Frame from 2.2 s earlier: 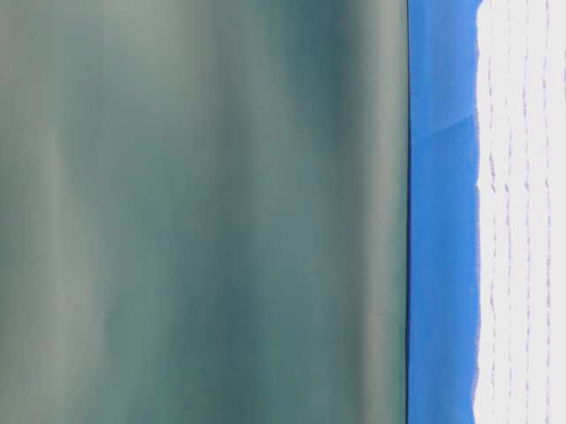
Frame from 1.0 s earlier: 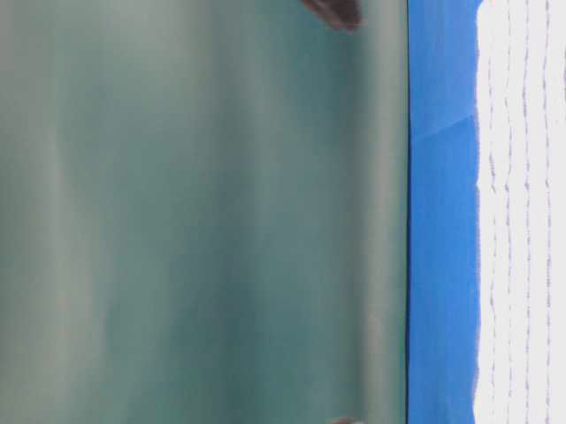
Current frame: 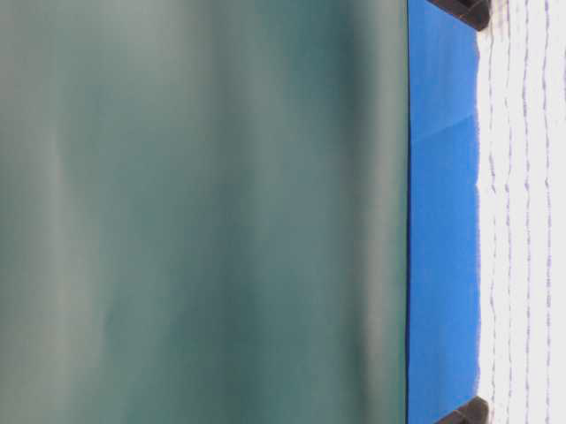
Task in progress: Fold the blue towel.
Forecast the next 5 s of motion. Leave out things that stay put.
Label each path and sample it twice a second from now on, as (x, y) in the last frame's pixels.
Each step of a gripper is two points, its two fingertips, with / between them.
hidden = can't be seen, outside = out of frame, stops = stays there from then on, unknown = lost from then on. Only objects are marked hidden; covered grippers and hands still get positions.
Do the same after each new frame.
white towel with blue stripes: (523, 212) (523, 212) (512, 213) (502, 214) (492, 215) (540, 216) (562, 213) (563, 212) (563, 212) (563, 209) (560, 196)

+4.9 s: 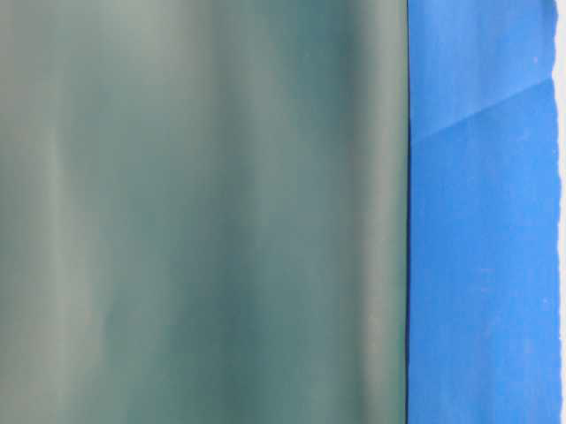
white towel with blue stripes: (562, 194) (556, 205) (527, 196) (492, 181) (458, 166) (436, 92) (449, 70) (480, 122) (499, 203) (503, 215) (507, 225)
left gripper: outside outside outside outside (359, 157)/(348, 148) (340, 45)/(328, 40) (362, 8)/(350, 5) (422, 65)/(409, 58) (470, 181)/(456, 172) (431, 245)/(417, 235) (390, 307)/(376, 297)
right gripper: outside outside outside outside (306, 126)/(311, 119) (287, 137)/(292, 130) (306, 157)/(311, 150) (339, 201)/(344, 193) (368, 250)/(373, 242) (359, 222)/(363, 215) (348, 193)/(353, 186)

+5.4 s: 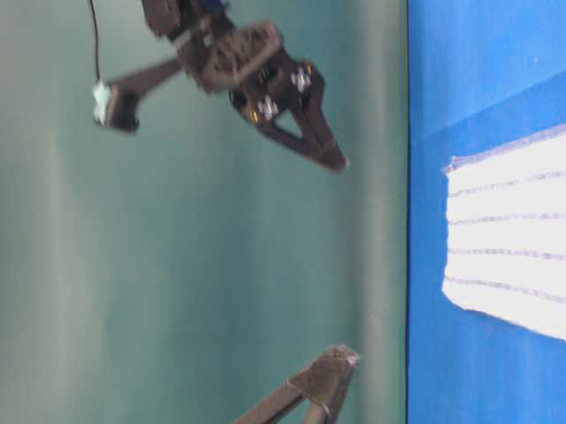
white towel with blue stripes: (510, 233) (510, 233) (510, 233) (510, 233) (505, 232) (496, 230) (487, 229) (472, 227) (487, 220) (541, 199) (548, 230)
left gripper: (357, 358)/(343, 347) (350, 348)/(336, 339) (389, 322)/(377, 314) (439, 292)/(432, 285) (448, 279)/(441, 272) (427, 276)/(420, 270) (406, 274)/(399, 268) (368, 266)/(360, 259) (432, 280)/(422, 270) (563, 310)/(551, 299) (564, 368)/(564, 352)
right gripper: (340, 170)/(345, 163) (335, 141)/(342, 134) (378, 151)/(385, 144) (434, 172)/(440, 164) (445, 178)/(452, 170) (427, 175)/(433, 167) (408, 171)/(414, 164) (389, 158)/(396, 151) (433, 126)/(442, 115) (535, 107)/(546, 92) (564, 92)/(564, 73)

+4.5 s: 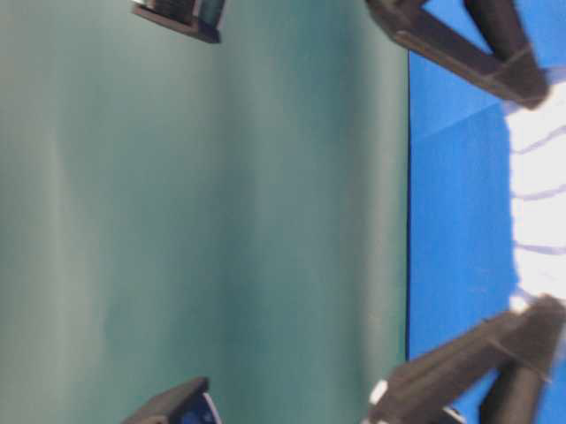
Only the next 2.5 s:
white towel with blue stripes: (540, 199) (548, 230) stops
left gripper: (563, 309)/(551, 298) (564, 367)/(564, 352) (547, 382)/(545, 355) (462, 415)/(452, 365) outside outside
right gripper: (534, 107)/(546, 93) (564, 92)/(564, 73) (542, 88)/(547, 56) (431, 87)/(461, 50) outside outside

